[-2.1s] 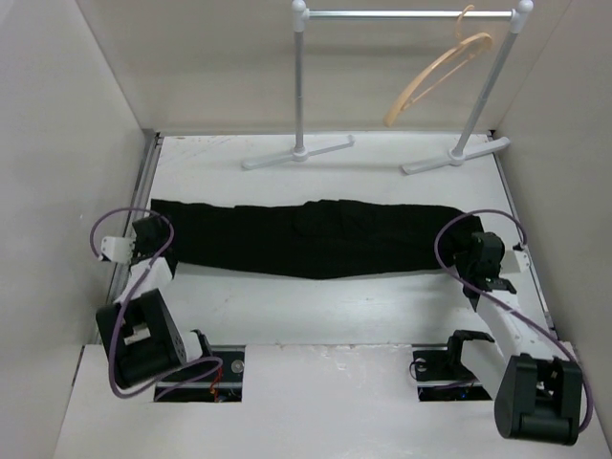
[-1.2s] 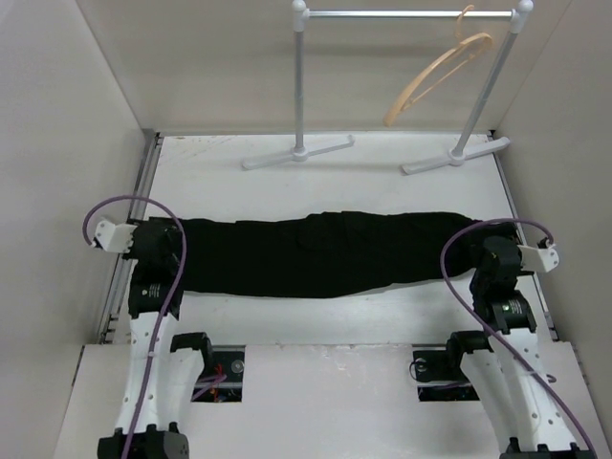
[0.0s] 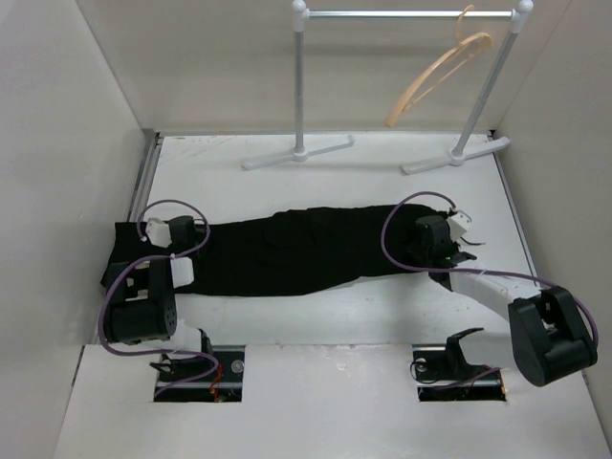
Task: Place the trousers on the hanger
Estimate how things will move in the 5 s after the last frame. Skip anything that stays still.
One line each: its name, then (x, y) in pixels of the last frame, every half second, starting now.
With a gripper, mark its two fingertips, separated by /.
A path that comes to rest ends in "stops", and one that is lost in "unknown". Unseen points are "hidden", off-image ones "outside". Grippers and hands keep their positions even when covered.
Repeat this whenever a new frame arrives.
black trousers: (282, 253) (280, 255) (280, 255) (279, 255) (275, 254) (275, 254) (275, 254) (276, 254) (277, 252) (370, 249) (345, 246)
robot's left gripper: (202, 236)/(204, 231) (213, 209)/(225, 192) (206, 213)/(221, 200) (285, 228)/(290, 226) (279, 237)/(283, 235) (277, 233)/(283, 230) (283, 238)/(291, 235) (286, 237)/(293, 234) (285, 239)/(293, 236) (289, 232)/(296, 229) (204, 217)/(214, 207)
robot's right gripper: (415, 243)/(417, 244) (407, 235)/(413, 238) (402, 240)/(405, 241) (379, 251)/(379, 251) (360, 237)/(377, 244) (406, 124)/(416, 128) (420, 195)/(427, 198) (425, 240)/(443, 257) (430, 238)/(432, 240) (506, 202)/(507, 203) (365, 179)/(367, 179)

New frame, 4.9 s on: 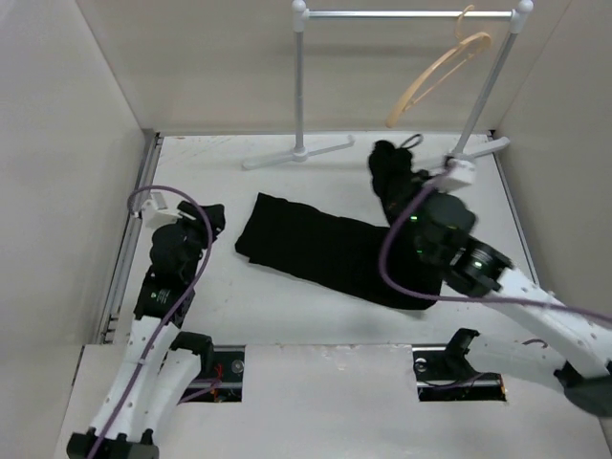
black trousers: (356, 247) (292, 245) (290, 246) (272, 246) (260, 249) stops
robot's left gripper: (210, 215)/(221, 206) (190, 221)/(200, 209) (241, 219)/(253, 208) (227, 236)/(237, 224) (214, 248)/(228, 229) (262, 222)/(270, 216) (260, 232)/(270, 224) (259, 223)/(275, 213) (277, 240)/(295, 234) stops
robot's right gripper: (390, 174)/(391, 175) (229, 214)/(255, 210) (331, 208)/(333, 208) (352, 251)/(376, 259) (366, 225)/(381, 233) (330, 245)/(332, 245) (327, 273)/(341, 276) (377, 149)/(390, 154) (392, 82)/(414, 94) (402, 82)/(406, 84) (408, 97)/(411, 98)

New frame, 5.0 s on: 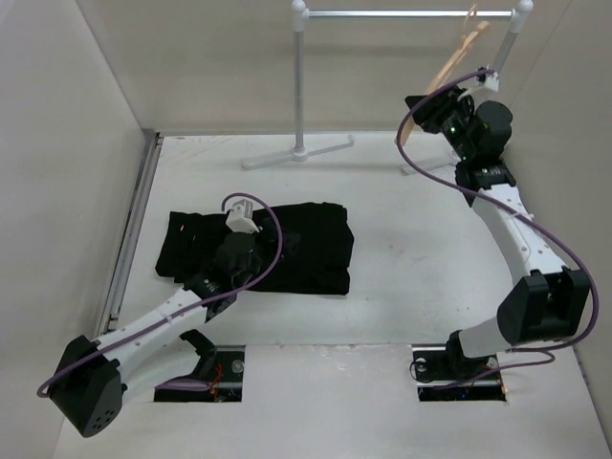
black trousers: (260, 249) (260, 249) (260, 249) (260, 249) (260, 249) (260, 249) (260, 249) (259, 249) (268, 245) (294, 233) (307, 229)
wooden hanger: (443, 76) (384, 193) (373, 223) (364, 237) (357, 241) (350, 241) (346, 239) (341, 238) (336, 234) (312, 237) (304, 237)
robot's left gripper: (278, 240)/(297, 235) (314, 211)/(331, 208) (355, 224)/(373, 224) (365, 225)/(369, 226) (353, 238)/(356, 238) (347, 236)/(351, 236) (341, 235)/(344, 234) (337, 234)/(340, 233) (332, 234)/(335, 233) (306, 231)/(310, 230) (297, 233)/(301, 233)
robot's right gripper: (408, 97)/(411, 98) (361, 220)/(364, 219) (350, 252)/(353, 250) (343, 261)/(346, 260) (364, 251)/(367, 251) (360, 245)/(368, 247) (340, 236)/(354, 238) (334, 233)/(347, 236) (341, 225)/(341, 225) (372, 204)/(372, 204) (380, 205)/(391, 212)

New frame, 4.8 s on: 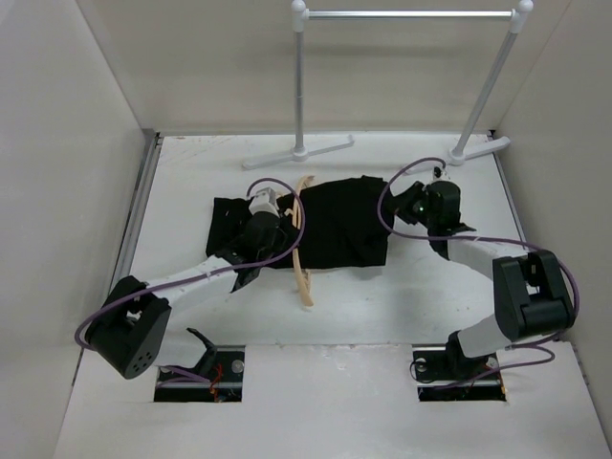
black trousers: (304, 229) (312, 229) (320, 228) (318, 228) (324, 223) (364, 179) (413, 146) (416, 132) (422, 120) (431, 112) (433, 111)
wooden hanger: (300, 239) (311, 234) (317, 232) (322, 226) (339, 211) (388, 162) (428, 117) (437, 97) (446, 86) (452, 77) (457, 77)
robot's left gripper: (297, 233)/(300, 232) (307, 228)/(311, 227) (316, 225)/(320, 225) (318, 222)/(324, 222) (290, 197)/(320, 194) (242, 195)/(267, 193) (251, 254)/(279, 248) (252, 258)/(280, 252) stops
robot's right gripper: (384, 201)/(384, 201) (378, 197)/(397, 203) (310, 259)/(325, 254) (306, 250)/(307, 250) (325, 234)/(326, 234) (365, 190)/(366, 190) (431, 100)/(431, 100) (428, 93)/(428, 94) (436, 88)/(436, 89) (446, 74)/(446, 75) (453, 76)/(453, 77)

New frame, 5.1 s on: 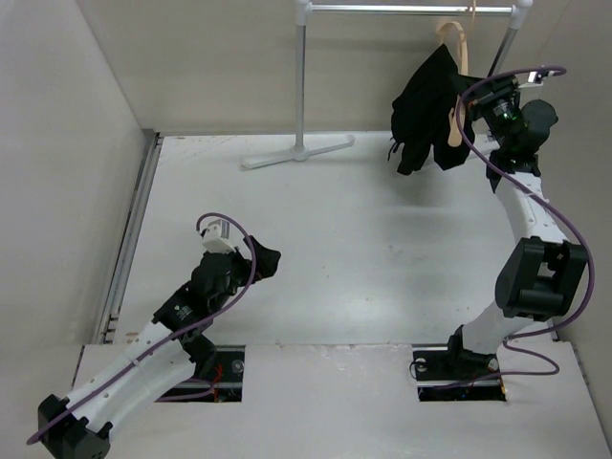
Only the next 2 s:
black trousers: (433, 111) (432, 106) (430, 113) (436, 131) (431, 128)
robot's right gripper: (454, 75)/(453, 76) (454, 67)/(454, 68) (452, 78)/(452, 80) (463, 85)/(466, 103) (484, 131)/(499, 147)

